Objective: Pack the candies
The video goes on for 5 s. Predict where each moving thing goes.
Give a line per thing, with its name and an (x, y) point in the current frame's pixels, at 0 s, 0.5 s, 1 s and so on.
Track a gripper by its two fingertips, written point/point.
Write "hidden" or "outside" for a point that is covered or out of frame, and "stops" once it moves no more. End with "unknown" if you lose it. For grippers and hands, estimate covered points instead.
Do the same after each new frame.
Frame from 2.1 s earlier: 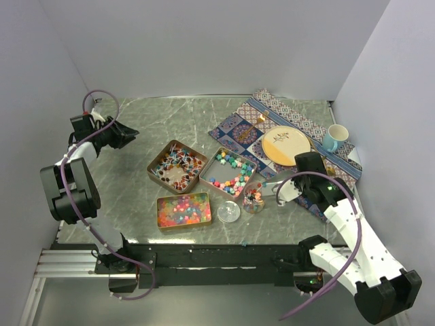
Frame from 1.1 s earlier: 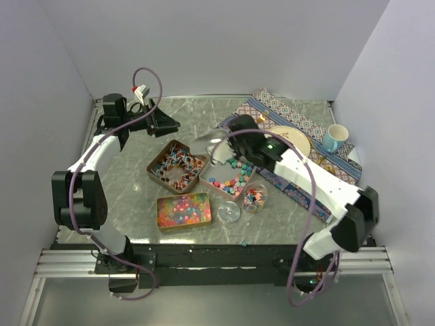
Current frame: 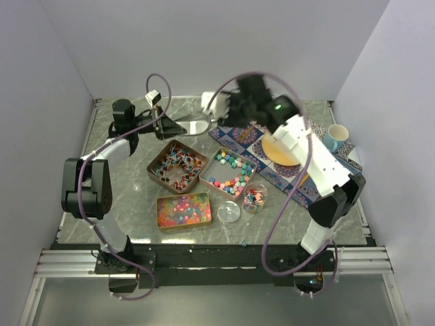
metal scoop: (202, 124) (202, 124) (202, 127) (203, 128) (208, 134) (213, 141) (222, 171) (214, 196) (203, 203) (190, 207) (179, 211)
robot's left gripper: (186, 132)/(186, 132) (184, 131)/(184, 131) (186, 133)/(186, 133) (188, 133)/(188, 133) (188, 134)/(188, 134) (175, 128)/(180, 122) (142, 168)/(151, 159) (143, 194)/(150, 182) (139, 208)/(147, 194) (133, 205)/(142, 191) (138, 215)/(145, 204)
robot's right gripper: (232, 119)/(234, 104) (237, 133)/(237, 118) (228, 137)/(227, 123) (224, 134)/(224, 129) (222, 135)/(222, 129) (229, 138)/(229, 133) (227, 170)/(225, 165) (226, 190)/(224, 185) (222, 197)/(221, 192) (211, 192)/(209, 187) (201, 197)/(199, 193)

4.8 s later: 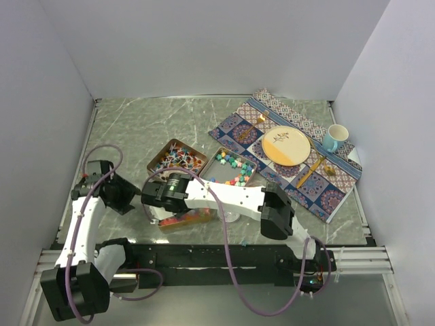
metal scoop: (181, 211) (177, 212) (176, 212) (211, 196) (246, 179) (273, 186) (281, 185) (284, 181) (281, 179) (274, 180) (265, 179)
gold tin of star candies: (184, 212) (180, 216) (175, 221) stops
robot's left gripper: (134, 206)/(141, 194) (141, 211)/(147, 201) (140, 198)/(146, 189) (131, 172)/(137, 163) (123, 156)/(128, 148) (119, 153)/(123, 144) (117, 152)/(120, 143) (117, 158)/(120, 149) (116, 160)/(119, 150) (116, 161)/(119, 152) (118, 167)/(120, 157)
robot's right gripper: (201, 194)/(199, 190) (209, 207)/(207, 203) (205, 207)/(204, 203) (207, 192)/(207, 188) (273, 169)/(273, 163) (309, 190)/(309, 185) (319, 187)/(319, 182) (324, 175)/(322, 171) (317, 167)/(315, 163) (312, 164)/(309, 160) (308, 157)/(305, 153)

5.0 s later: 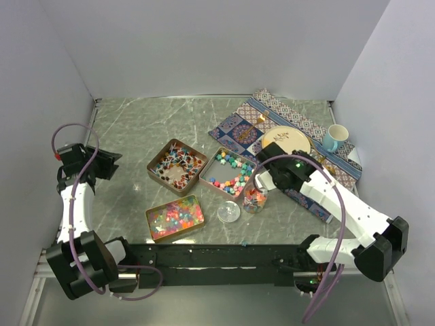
metal scoop: (269, 180) (203, 171) (189, 199) (185, 193) (184, 194) (180, 197) (174, 201) (178, 188) (186, 170) (194, 152) (265, 171)
gold tin of star candies: (175, 219) (175, 219) (174, 218) (173, 217) (171, 216) (170, 216) (166, 218) stops
robot's left gripper: (117, 165)/(120, 155) (136, 199)/(136, 199) (122, 177)/(122, 177) (113, 163)/(113, 163) (109, 157)/(109, 157) (114, 184)/(114, 184) (116, 190)/(116, 190) (114, 188)/(114, 188) (110, 184)/(110, 184) (107, 174)/(107, 174) (117, 180)/(117, 180)
robot's right gripper: (309, 158)/(306, 154) (232, 146)/(229, 142) (219, 174)/(215, 171) (211, 171)/(207, 168) (202, 171)/(197, 169) (197, 178)/(192, 175) (189, 186)/(185, 183) (190, 196)/(187, 193) (196, 200)/(194, 196) (221, 161)/(220, 156) (304, 171)/(304, 166)

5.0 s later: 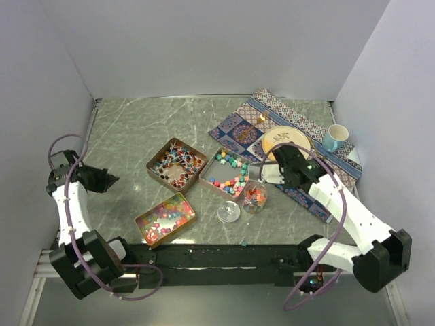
metal scoop: (271, 173) (277, 180) (285, 179) (276, 177) (271, 177) (270, 176) (267, 174) (223, 117) (252, 118) (292, 162) (327, 197)
robot's left gripper: (117, 178)/(117, 178) (117, 170)/(117, 170) (117, 171)/(117, 171) (119, 175)/(119, 175) (119, 176)/(119, 176) (119, 176)/(119, 176) (119, 175)/(119, 175) (104, 157)/(104, 157) (104, 160)/(104, 160) stops
robot's right gripper: (309, 175)/(308, 170) (316, 175)/(315, 171) (324, 165)/(322, 161) (313, 158)/(310, 154) (310, 159)/(307, 155) (309, 158)/(305, 154) (307, 155)/(304, 151) (261, 122)/(262, 117) (269, 150)/(272, 148) (302, 205)/(305, 203) (332, 233)/(337, 233)

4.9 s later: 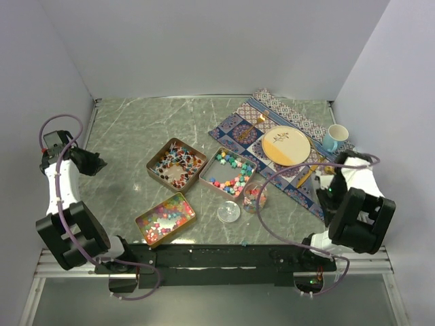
metal scoop: (325, 195) (335, 204) (343, 211) stops
clear round lid: (228, 212) (228, 212) (228, 212) (228, 212) (228, 212) (228, 212) (228, 212) (228, 212) (228, 212) (229, 211) (234, 203)
robot's left gripper: (105, 163)/(105, 163) (104, 161)/(104, 161) (108, 161)/(108, 160) (115, 161)/(119, 147) (121, 150)/(127, 137) (116, 159)/(122, 145) (119, 165)/(125, 148) (120, 165)/(126, 149) (122, 167)/(127, 151) (121, 167)/(127, 151) (120, 161)/(125, 145)
robot's right gripper: (327, 226)/(331, 226) (348, 239)/(352, 239) (335, 239)/(349, 239) (326, 180)/(345, 172) (244, 196)/(238, 175) (233, 215)/(217, 201) (235, 216)/(217, 203) (238, 218)/(220, 204) (243, 223)/(226, 210) (242, 224)/(227, 209) (228, 210)/(215, 191)

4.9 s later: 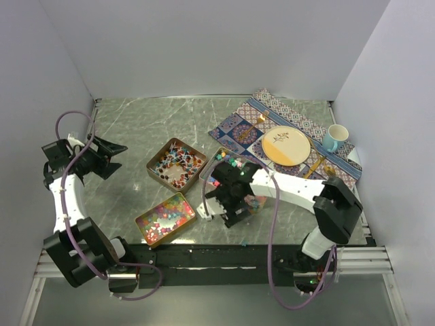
clear candy jar: (254, 198) (254, 198) (254, 198) (254, 198) (254, 197) (254, 194) (255, 192) (256, 190) (258, 190) (261, 192) (265, 192)
clear round lid: (230, 208) (249, 185) (257, 190) (257, 192) (256, 193) (255, 191) (256, 189) (257, 187) (259, 187) (263, 188) (265, 189)
robot's left gripper: (120, 164)/(125, 147) (123, 157)/(128, 141) (123, 155)/(127, 139) (123, 156)/(127, 140) (122, 156)/(127, 140) (122, 156)/(127, 140) (122, 157)/(127, 141) (122, 156)/(127, 141) (122, 157)/(127, 141) (129, 151)/(137, 138) (192, 179)/(200, 188)
robot's right gripper: (235, 219)/(222, 202) (248, 191)/(239, 171) (263, 196)/(255, 177) (264, 204)/(256, 186) (261, 204)/(255, 185) (259, 199)/(253, 180) (260, 194)/(255, 175) (262, 193)/(257, 174) (263, 197)/(259, 177) (265, 199)/(266, 179) (266, 199)/(269, 180)

